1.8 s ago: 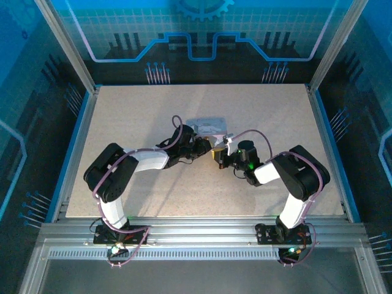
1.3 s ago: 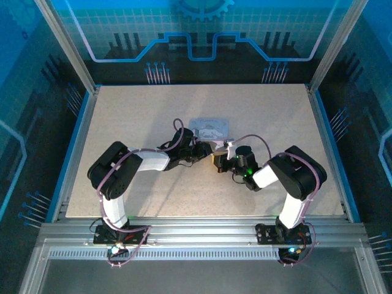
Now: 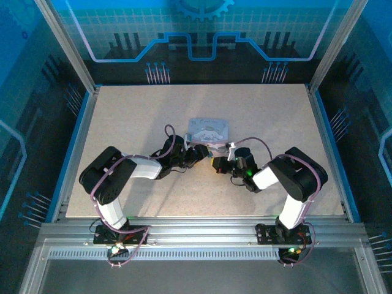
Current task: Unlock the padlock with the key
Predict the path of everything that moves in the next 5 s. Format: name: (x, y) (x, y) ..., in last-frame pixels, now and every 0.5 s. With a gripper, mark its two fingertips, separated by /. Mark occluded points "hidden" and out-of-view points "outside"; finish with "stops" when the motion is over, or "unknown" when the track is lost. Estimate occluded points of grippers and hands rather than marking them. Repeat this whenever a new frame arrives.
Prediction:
robot's left gripper: (202, 158)/(209, 153) (205, 159)/(211, 154) (207, 155)/(209, 154) (210, 154)/(210, 154) (210, 154)/(211, 154) (211, 151)/(211, 151) stops
robot's right gripper: (212, 160)/(212, 160) (211, 160)/(211, 160) (210, 160)/(210, 160) (212, 156)/(219, 157) (211, 161)/(223, 149) (205, 169)/(214, 157) (211, 164)/(220, 156) (212, 162)/(219, 155) (212, 158)/(216, 155) (212, 155)/(214, 153) (212, 154)/(212, 154)

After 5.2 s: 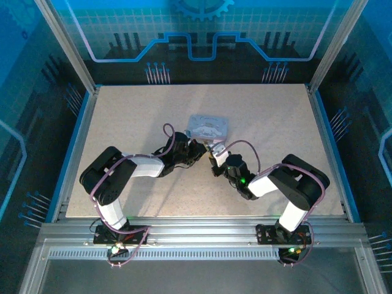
robot's left gripper: (207, 150)/(207, 150) (204, 152)/(208, 149) (195, 148)/(204, 141) (179, 145)/(190, 138) (177, 142)/(190, 135) (183, 132)/(196, 127) (185, 137)/(197, 132) (184, 140)/(195, 136) stops
robot's right gripper: (211, 154)/(211, 154) (210, 157)/(210, 157) (209, 158)/(210, 158) (208, 160)/(208, 160) (211, 159)/(213, 159) (214, 157)/(221, 156) (209, 148)/(215, 147) (209, 139)/(216, 139) (215, 148)/(221, 148) (209, 146)/(213, 146) (208, 146)/(211, 146)

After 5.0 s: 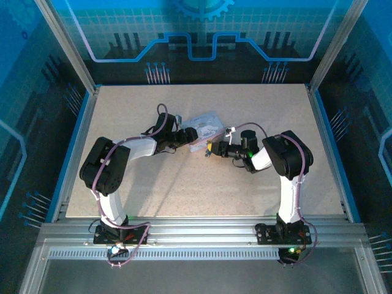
small blue padlock: (208, 150) (209, 150) (210, 149) (212, 147) (215, 148) (222, 151) (229, 154) (234, 167) (235, 175) stops
small metal key: (207, 156) (206, 156) (208, 155) (209, 153) (212, 153) (219, 156) (226, 160) (231, 174) (234, 182) stops
robot's left gripper: (185, 141)/(196, 137) (185, 141)/(196, 137) (186, 145)/(197, 140) (186, 147)/(197, 142) (185, 149)/(197, 144) (178, 146)/(192, 140) (163, 143)/(180, 138) (152, 142)/(170, 137) (151, 143)/(168, 137) (132, 141)/(153, 137) (119, 148)/(140, 145)
robot's right gripper: (208, 146)/(211, 146) (209, 146)/(210, 146) (212, 145)/(212, 145) (214, 145)/(214, 145) (216, 142)/(216, 142) (223, 142)/(223, 142) (230, 142)/(230, 142) (237, 168)/(237, 168) (234, 164)/(241, 165) (257, 141)/(277, 143) (258, 137)/(278, 136)

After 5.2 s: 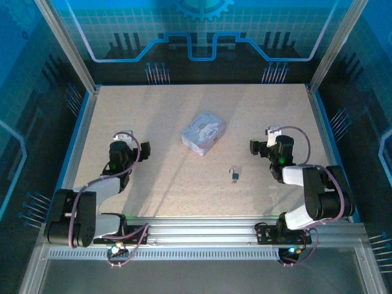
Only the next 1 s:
robot's left gripper: (123, 144)/(144, 143) (130, 139)/(149, 139) (129, 138)/(149, 138)

